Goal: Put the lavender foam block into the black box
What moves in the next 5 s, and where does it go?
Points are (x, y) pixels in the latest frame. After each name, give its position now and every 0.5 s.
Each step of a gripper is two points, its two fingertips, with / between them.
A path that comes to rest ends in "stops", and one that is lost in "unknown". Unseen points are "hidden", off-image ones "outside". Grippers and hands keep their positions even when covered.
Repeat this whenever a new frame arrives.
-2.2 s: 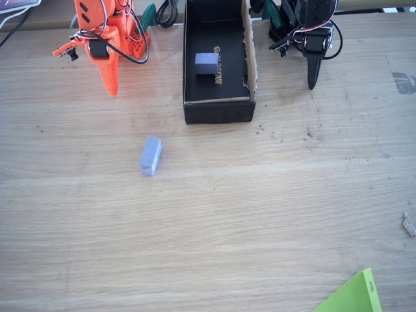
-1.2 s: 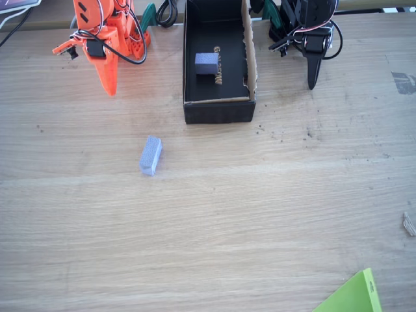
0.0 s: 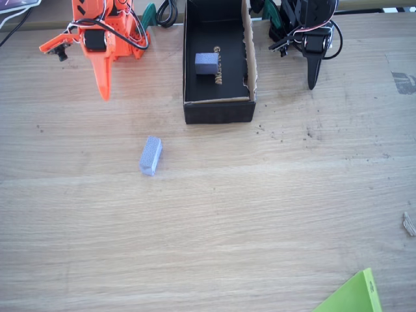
left gripper: (108, 98)/(106, 100) (106, 104)/(104, 106) (105, 111)/(104, 113) (106, 117)/(105, 118) (106, 113)/(105, 114) (105, 108)/(107, 109) (111, 103)/(114, 103) (122, 97)/(125, 97) (132, 90)/(136, 90) (141, 95)/(145, 95) (143, 108)/(148, 108)

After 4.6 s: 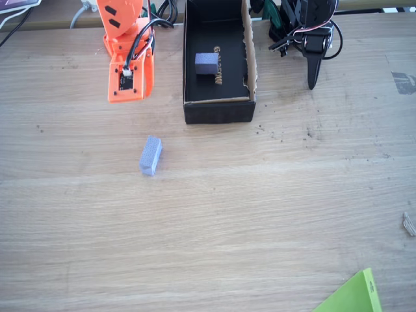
left gripper: (143, 96)/(147, 96) (143, 112)/(148, 111) (143, 122)/(148, 122) (143, 130)/(148, 130) (142, 134)/(147, 134) (142, 135)/(152, 137) (140, 136)/(157, 141) (137, 137)/(157, 144) (136, 137)/(159, 146) (137, 139)/(161, 148) (138, 142)/(161, 153)

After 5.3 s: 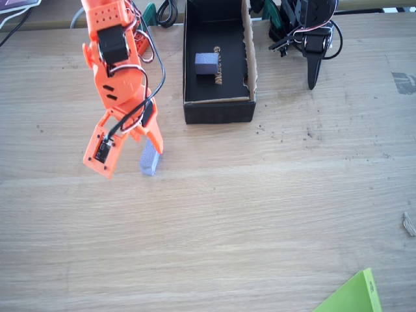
lavender foam block: (151, 155) (151, 155) (149, 155) (145, 152) (140, 137) (146, 79) (181, 45) (219, 50) (229, 73) (233, 81) (237, 90)
left gripper: (138, 142)/(161, 154) (140, 145)/(162, 157) (141, 150)/(160, 160) (139, 150)/(151, 155) (135, 135)/(147, 140) (142, 75)/(154, 79) (176, 43)/(190, 42) (206, 39)/(226, 34) (190, 47)/(213, 44) (151, 72)/(163, 71) (112, 96)/(113, 98)

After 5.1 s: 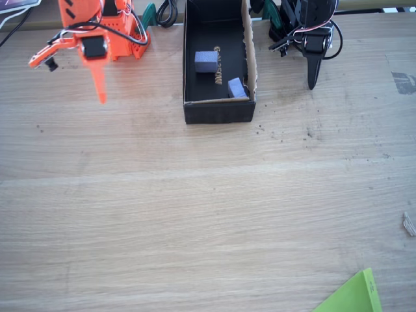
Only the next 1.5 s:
left gripper: (105, 101)/(103, 103) (107, 99)/(105, 101) (109, 96)/(108, 98) (112, 94)/(110, 96)

